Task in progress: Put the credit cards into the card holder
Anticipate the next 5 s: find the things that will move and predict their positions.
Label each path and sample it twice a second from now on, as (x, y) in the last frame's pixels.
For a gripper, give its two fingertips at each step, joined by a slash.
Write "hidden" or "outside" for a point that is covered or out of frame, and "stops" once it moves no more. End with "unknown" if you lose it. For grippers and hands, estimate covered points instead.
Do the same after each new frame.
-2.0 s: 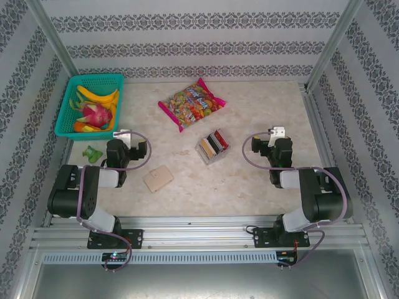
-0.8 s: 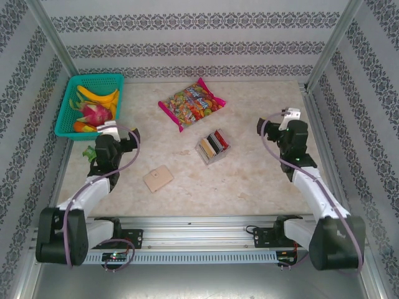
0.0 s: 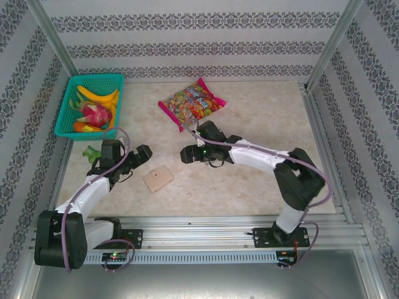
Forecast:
beige card holder wallet: (158, 178) (158, 178) (161, 179) (164, 179) (165, 179) (171, 179) (180, 180) (184, 180) (187, 179) (191, 178) (191, 178)
clear plastic box of cards: (213, 146) (216, 143) (223, 141) (224, 139) stops
robot's left gripper: (134, 161)/(150, 152) (142, 172)/(157, 163) (150, 173)/(165, 165) (158, 169)/(172, 165) (151, 168)/(167, 162) (158, 177)/(170, 172) (183, 164)/(191, 163) (163, 173)/(173, 169) (173, 181)/(180, 177) (180, 175)/(186, 171) (180, 177)/(187, 174)
robot's right gripper: (184, 157)/(198, 155) (188, 152)/(203, 152) (199, 152)/(214, 152) (205, 161)/(217, 162) (191, 160)/(203, 160) (189, 163)/(201, 162) (200, 168)/(208, 168) (190, 172)/(195, 172) (193, 182)/(196, 182) (198, 175)/(205, 175) (198, 176)/(201, 176)

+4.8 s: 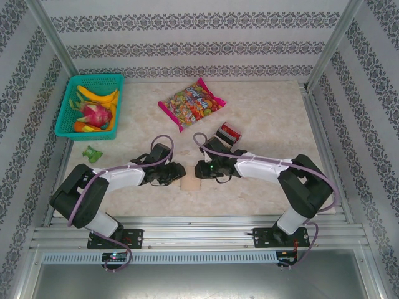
robot's left gripper: (178, 178)/(185, 174) (183, 178)/(188, 175) (187, 172)/(188, 172) (187, 173)/(189, 172) (183, 175)/(186, 173) (185, 173)/(185, 173) (184, 174)/(184, 173) (185, 173)/(185, 173) (185, 174)/(185, 174) (178, 174)/(188, 170) (183, 169)/(194, 166)
robot's right gripper: (197, 174)/(200, 174) (199, 177)/(201, 177) (197, 175)/(204, 176) (193, 174)/(202, 175) (191, 175)/(200, 175) (190, 174)/(200, 175) (191, 174)/(198, 173) (208, 173)/(213, 172) (202, 172)/(208, 172) (204, 166)/(205, 166) (201, 162)/(201, 162)

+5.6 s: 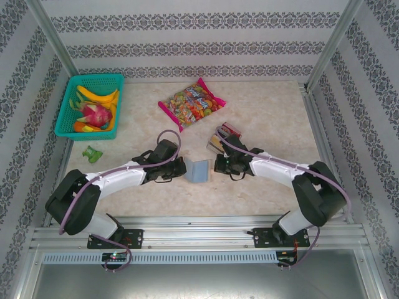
beige card holder wallet: (197, 171) (197, 172) (198, 172) (197, 174) (198, 173) (200, 173) (201, 173) (202, 173) (203, 173) stops
robot's left gripper: (184, 170)/(185, 170) (183, 174)/(183, 174) (184, 173)/(185, 173) (181, 176)/(183, 176) (169, 177)/(179, 174) (179, 153)/(193, 150) (202, 148)/(213, 143) (204, 147)/(214, 142) stops
robot's right gripper: (217, 167)/(218, 167) (213, 158)/(222, 160) (199, 169)/(204, 169) (204, 172)/(212, 172) (205, 165)/(215, 165) (221, 140)/(230, 139) (231, 124)/(243, 125) (223, 130)/(233, 132) (224, 135)/(236, 136) (226, 136)/(239, 133) (228, 136)/(239, 132)

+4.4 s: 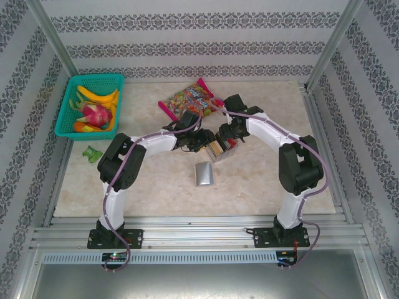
red credit card: (229, 139) (229, 139) (229, 139) (229, 139) (229, 139) (229, 139) (229, 139) (229, 139) (229, 139) (228, 132) (223, 146)
robot's left gripper: (205, 146)/(213, 141) (206, 145)/(213, 141) (206, 145)/(213, 141) (206, 145)/(213, 141) (206, 145)/(214, 141) (206, 145)/(214, 140) (206, 145)/(214, 140) (206, 145)/(214, 140) (206, 145)/(214, 140) (205, 145)/(213, 140) (194, 147)/(204, 142)
robot's right gripper: (226, 136)/(239, 133) (228, 137)/(239, 133) (229, 135)/(237, 132) (230, 134)/(235, 132) (231, 133)/(234, 131) (229, 133)/(230, 133) (225, 135)/(226, 135) (225, 136)/(227, 135) (226, 137)/(226, 137) (229, 127)/(230, 127) (231, 143)/(232, 143)

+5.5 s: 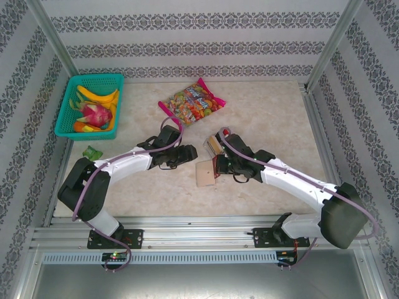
beige card holder wallet: (205, 173) (205, 173) (205, 173) (204, 173) (202, 173) (200, 173) (197, 174) (195, 174) stops
red credit card: (217, 167) (219, 168) (217, 169) (207, 169) (200, 169) (205, 170) (209, 171) (208, 171) (198, 172) (193, 174) (196, 172)
robot's left gripper: (183, 160)/(195, 156) (183, 161)/(195, 156) (184, 161)/(195, 157) (183, 162)/(196, 157) (182, 164)/(194, 158) (182, 168)/(185, 166) (181, 169)/(182, 168) (181, 170)/(182, 170) (181, 172)/(182, 172) (168, 171)/(178, 167) (186, 168)/(189, 166)
robot's right gripper: (219, 165)/(219, 165) (221, 165)/(222, 165) (219, 167)/(220, 167) (208, 166)/(208, 166) (200, 167)/(201, 167) (202, 168)/(203, 168) (214, 170)/(214, 170) (211, 170)/(211, 170) (199, 170)/(199, 170) stops

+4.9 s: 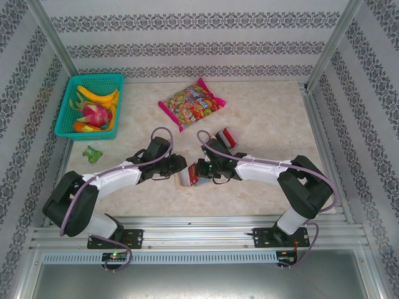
beige card holder wallet: (193, 174) (194, 176) (193, 175) (190, 176) (185, 176) stops
red credit card: (193, 174) (206, 166) (210, 169) (206, 171) (198, 172) (192, 169) (191, 170) (190, 170) (188, 171) (189, 173) (186, 174)
robot's left gripper: (181, 167)/(186, 165) (184, 171)/(187, 170) (182, 173)/(186, 171) (182, 174)/(185, 172) (178, 167)/(182, 165) (161, 170)/(172, 165) (156, 178)/(169, 172) (162, 180)/(172, 175) (165, 180)/(171, 178) stops
robot's right gripper: (196, 172)/(197, 172) (208, 165)/(208, 165) (215, 167)/(215, 168) (208, 168)/(208, 168) (197, 172)/(197, 172) (193, 168)/(193, 168) (187, 171)/(187, 171) (186, 172)/(186, 172) (192, 170)/(192, 170) (192, 170)/(192, 171) (189, 175)/(190, 175)

